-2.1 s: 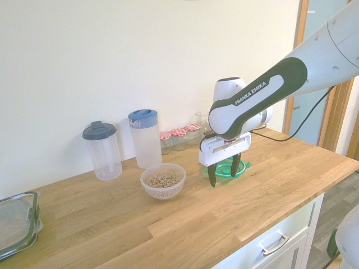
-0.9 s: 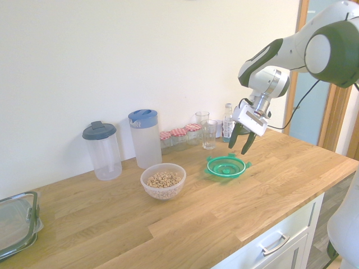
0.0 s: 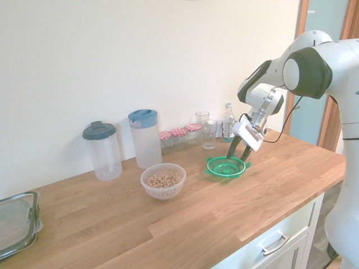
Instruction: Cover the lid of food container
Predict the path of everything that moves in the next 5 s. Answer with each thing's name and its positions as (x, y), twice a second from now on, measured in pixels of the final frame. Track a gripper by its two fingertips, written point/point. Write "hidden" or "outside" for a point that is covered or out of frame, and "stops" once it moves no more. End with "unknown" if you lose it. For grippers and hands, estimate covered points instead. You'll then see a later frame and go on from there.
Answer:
green plastic lid with white handle: (227, 167) (227, 167) (226, 168) (226, 168) (230, 160) (236, 135) (239, 124) (221, 124) (203, 129) (179, 140) (175, 148)
robot gripper: (228, 159)/(240, 163) (229, 160)/(240, 164) (231, 165)/(240, 167) (234, 169)/(240, 167) (240, 161)/(244, 158) (246, 134)/(250, 130) (247, 119)/(250, 114) (226, 117)/(229, 112) (203, 120)/(207, 116) (173, 135)/(179, 128) (167, 144)/(174, 137)

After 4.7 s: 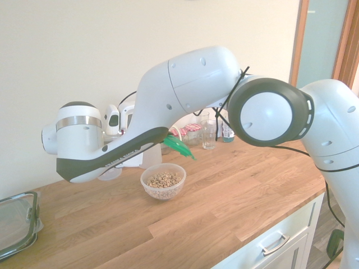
green plastic lid with white handle: (174, 144) (176, 151) (172, 159) (169, 162) (167, 165) (165, 170) (164, 174) (161, 177) (161, 180) stops
translucent bowl of cereal: (163, 181) (163, 181) (162, 182) (163, 182) (162, 183) (162, 184) (162, 184) (161, 186) (161, 188) stops
robot gripper: (167, 140)/(174, 134) (167, 147)/(174, 141) (164, 156)/(170, 150) (162, 160)/(168, 153) (159, 164)/(166, 157) (157, 172)/(166, 158) (154, 185)/(165, 162) (151, 189)/(163, 161) (150, 196)/(165, 167) (151, 185)/(172, 160) (169, 164)/(190, 149)

